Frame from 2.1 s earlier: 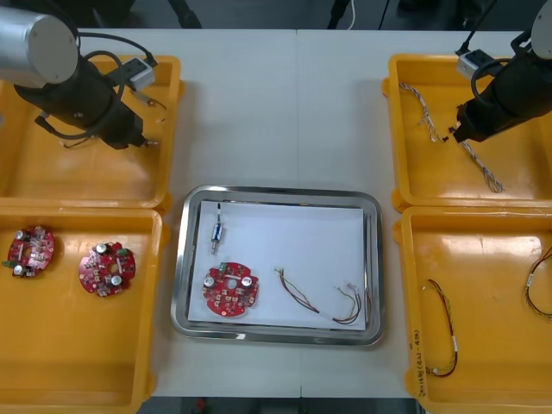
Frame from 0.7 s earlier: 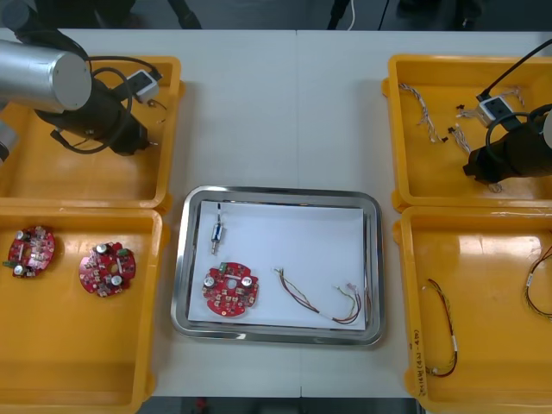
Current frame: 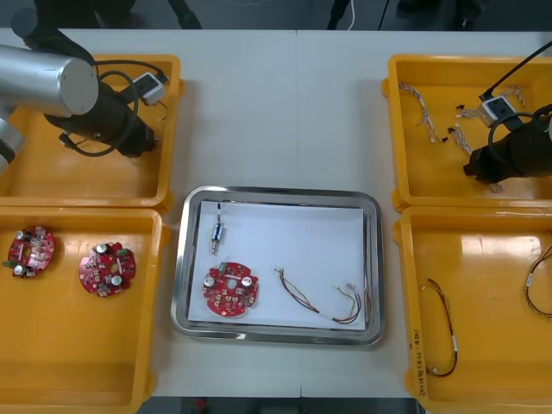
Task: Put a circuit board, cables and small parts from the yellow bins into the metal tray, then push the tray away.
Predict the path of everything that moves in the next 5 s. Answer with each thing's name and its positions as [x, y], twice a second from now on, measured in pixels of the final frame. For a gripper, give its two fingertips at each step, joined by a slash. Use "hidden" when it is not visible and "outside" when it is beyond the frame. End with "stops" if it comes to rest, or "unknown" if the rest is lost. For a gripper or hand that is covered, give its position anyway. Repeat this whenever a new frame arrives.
white twisted cable: [476, 160] [476, 160] [479, 158] [492, 150] [494, 136] [460, 125] [399, 138] [350, 171] [330, 194] [322, 224] [321, 231]
small silver solenoid with wire: [139, 142] [139, 145] [137, 146] [123, 144] [110, 138] [95, 132] [82, 135] [94, 133] [106, 137] [115, 141] [116, 142]
robot's left gripper: [155, 148]/[139, 132] [149, 142]/[145, 138] [150, 142]/[145, 138] [142, 147]/[137, 143] [123, 142]/[118, 138] [104, 128]/[97, 125] [94, 135]/[87, 132] [105, 130]/[97, 129] [118, 137]/[109, 136] [125, 140]/[117, 139] [125, 140]/[117, 139]
robot's right gripper: [465, 172]/[487, 163] [464, 168]/[485, 161] [475, 163]/[475, 163] [490, 155]/[490, 155] [497, 145]/[498, 144] [458, 122]/[458, 122] [396, 141]/[396, 141] [344, 174]/[344, 174] [325, 197]/[325, 197] [315, 225]/[315, 225] [320, 228]/[320, 227]

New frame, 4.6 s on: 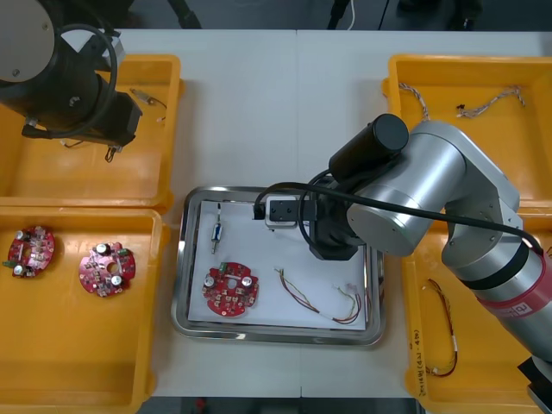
small silver solenoid with wire: [116, 142] [116, 142] [116, 142] [116, 142] [134, 145] [163, 148] [191, 152] [234, 176] [244, 204] [246, 222] [245, 232]
robot's left gripper: [125, 140]/[117, 139] [125, 140]/[117, 139] [125, 140]/[117, 139] [125, 140]/[117, 139] [125, 140]/[117, 139] [149, 144]/[141, 143] [195, 150]/[187, 150] [235, 173]/[227, 173] [244, 200]/[235, 199] [247, 214]/[239, 213] [247, 222]/[239, 221]
robot's right gripper: [314, 227]/[314, 227] [321, 229]/[321, 228] [323, 242]/[324, 215] [333, 254]/[336, 225] [339, 188]/[354, 162] [430, 136]/[459, 126] [512, 135]/[546, 134] [538, 177]/outside [543, 204]/outside [539, 213]/outside [531, 214]/outside

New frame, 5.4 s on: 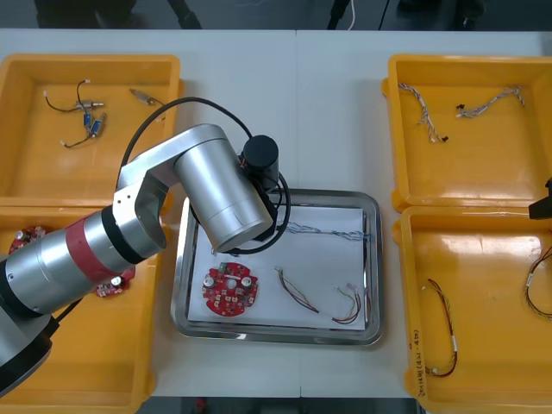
robot's left gripper: [257, 227]/[236, 223] [258, 226]/[231, 222] [241, 207]/[211, 205] [206, 174]/[175, 178] [147, 149]/[117, 149] [94, 133]/[62, 135] [45, 154]/[11, 159] [30, 179]/outside [13, 199]/outside [13, 208]/outside [13, 209]/outside
robot's right gripper: [530, 214]/outside [530, 214]/outside [530, 214]/outside [527, 214]/outside [472, 193]/[502, 190] [419, 207]/[446, 194] [340, 231]/[363, 209] [300, 262]/[310, 230] [281, 301]/[284, 267] [288, 340]/[288, 307] [279, 346]/[281, 314]

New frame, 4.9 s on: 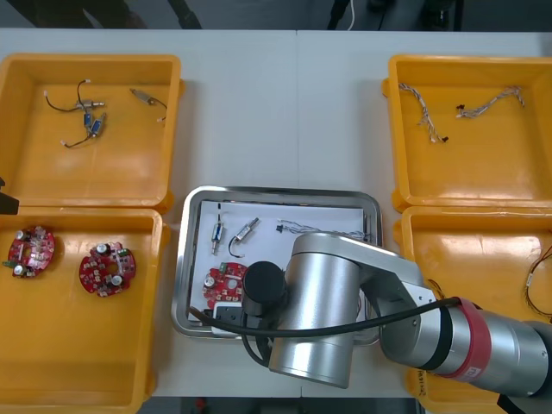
white twisted cable: [323, 231] [323, 231] [323, 231] [323, 231] [323, 232] [323, 235] [323, 233] [323, 218] [323, 203] [323, 187] [321, 172]
small silver solenoid with wire: [243, 234] [243, 234] [243, 234] [243, 234] [243, 235] [244, 237] [244, 235] [245, 221] [246, 208] [247, 193] [246, 178]
metal tray lined with paper: [278, 265] [278, 265] [278, 265] [278, 265] [278, 266] [278, 268] [278, 266] [280, 251] [282, 235] [284, 218] [284, 202]
round red circuit board: [230, 289] [230, 289] [230, 289] [230, 289] [230, 290] [230, 292] [231, 290] [233, 276] [236, 262] [237, 246] [237, 230]
small blue solenoid with wire: [216, 231] [216, 231] [216, 231] [216, 231] [217, 232] [217, 233] [218, 232] [219, 219] [220, 207] [221, 193] [220, 179]
red, black and yellow cable: [322, 302] [322, 302] [322, 302] [322, 302] [322, 303] [322, 305] [322, 304] [323, 287] [324, 270] [325, 253] [324, 235]
robot's right gripper: [281, 345]/[283, 313] [282, 353]/[284, 321] [280, 353]/[282, 322] [282, 356]/[284, 325] [277, 358]/[279, 327] [275, 360]/[277, 330] [276, 345]/[277, 334] [273, 335]/[274, 324] [278, 313]/[278, 303] [285, 288]/[285, 280] [283, 270]/[283, 262]

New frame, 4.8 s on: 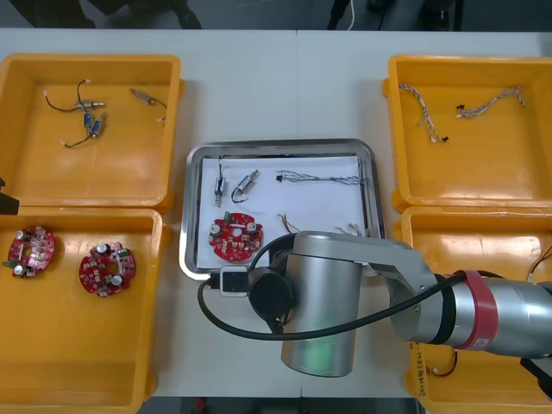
white twisted cable: [321, 179] [322, 163] [324, 148] [325, 133] [325, 116] [323, 97] [321, 79] [320, 78] [320, 77] hidden hidden
small silver solenoid with wire: [245, 184] [247, 170] [250, 154] [252, 138] [254, 121] [253, 102] [252, 85] stops
metal tray lined with paper: [282, 209] [286, 192] [288, 176] [289, 159] [290, 141] [288, 121] [287, 102] stops
round red circuit board: [235, 236] [239, 221] [242, 204] [245, 186] [246, 168] [245, 148] [245, 128] stops
small blue solenoid with wire: [219, 185] [222, 171] [225, 154] [228, 137] [231, 121] [229, 102] [229, 85] stops
red, black and yellow cable: [323, 242] [325, 224] [327, 207] [328, 190] [329, 171] [326, 150] [324, 130] [324, 128] [323, 127] hidden hidden
robot's right gripper: [283, 277]/[283, 269] [288, 258]/[288, 250] [298, 234]/[298, 227] [289, 223]/[289, 216] [293, 201]/[293, 194] [289, 179]/[289, 172] [289, 159]/[289, 152] [287, 150]/[287, 144] [288, 168]/[288, 160] [294, 180]/[297, 149] [301, 175]/[317, 144]

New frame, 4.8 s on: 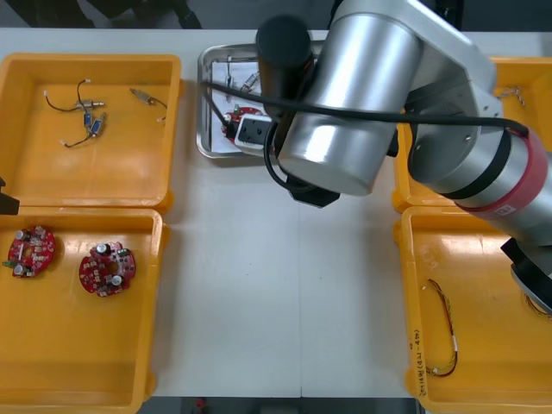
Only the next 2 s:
robot's right gripper: [309, 185]/[319, 153] [322, 177]/[346, 151] [419, 170]/[451, 159] [492, 168]/[525, 170] [534, 207]/outside

